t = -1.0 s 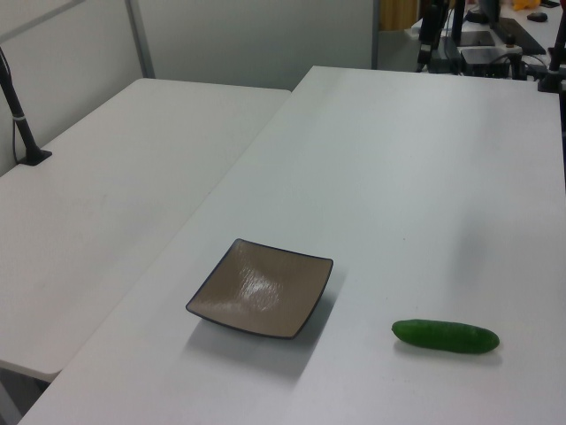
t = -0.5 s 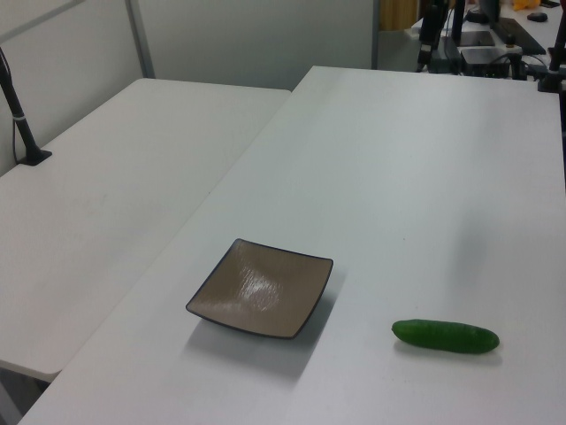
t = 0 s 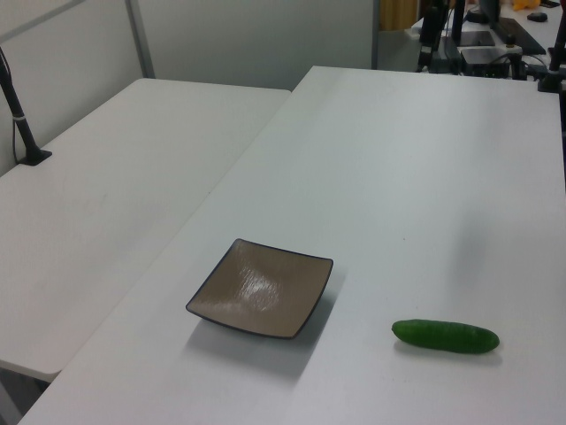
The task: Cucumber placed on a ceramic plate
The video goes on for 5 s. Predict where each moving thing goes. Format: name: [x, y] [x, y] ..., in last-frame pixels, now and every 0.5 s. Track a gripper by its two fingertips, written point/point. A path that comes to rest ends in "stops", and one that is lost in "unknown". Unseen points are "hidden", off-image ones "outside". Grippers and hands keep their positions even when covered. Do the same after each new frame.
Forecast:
green cucumber: [446, 336] [446, 336] [446, 336] [446, 336] [446, 336] [446, 336] [446, 336] [446, 336] [446, 338] [447, 340] [446, 323]
gripper: [432, 52]/[424, 66] [432, 67]/[426, 83] [429, 89]/[430, 107] [444, 125]/[449, 146] [477, 195]/[490, 224] [476, 262]/[484, 296] [469, 293]/[476, 327] [461, 308]/[468, 343] [453, 323]/[460, 357] [457, 337]/[461, 355] [456, 333]/[459, 351]

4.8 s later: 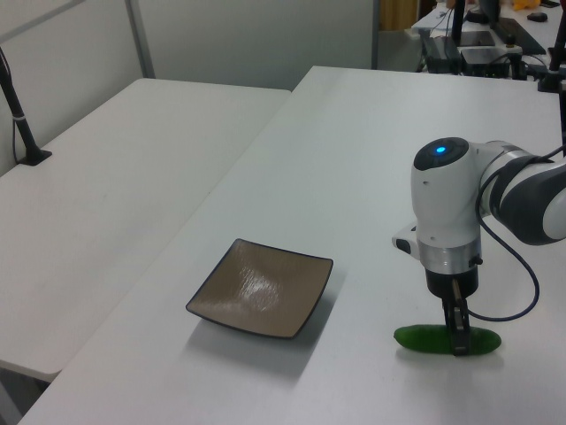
green cucumber: [447, 340] [444, 301] [438, 240] [413, 182] [360, 180] [294, 217] [259, 256] [251, 278] [251, 286] stops
gripper: [457, 337]/[461, 355] [453, 311]/[456, 328] [452, 246]/[453, 261] [425, 172]/[424, 183] [377, 179]/[375, 188] [303, 222]/[300, 233] [267, 263]/[263, 274] [261, 276]/[256, 286] [265, 268]/[255, 287] [294, 213]/[284, 234] [384, 116]/[373, 135]

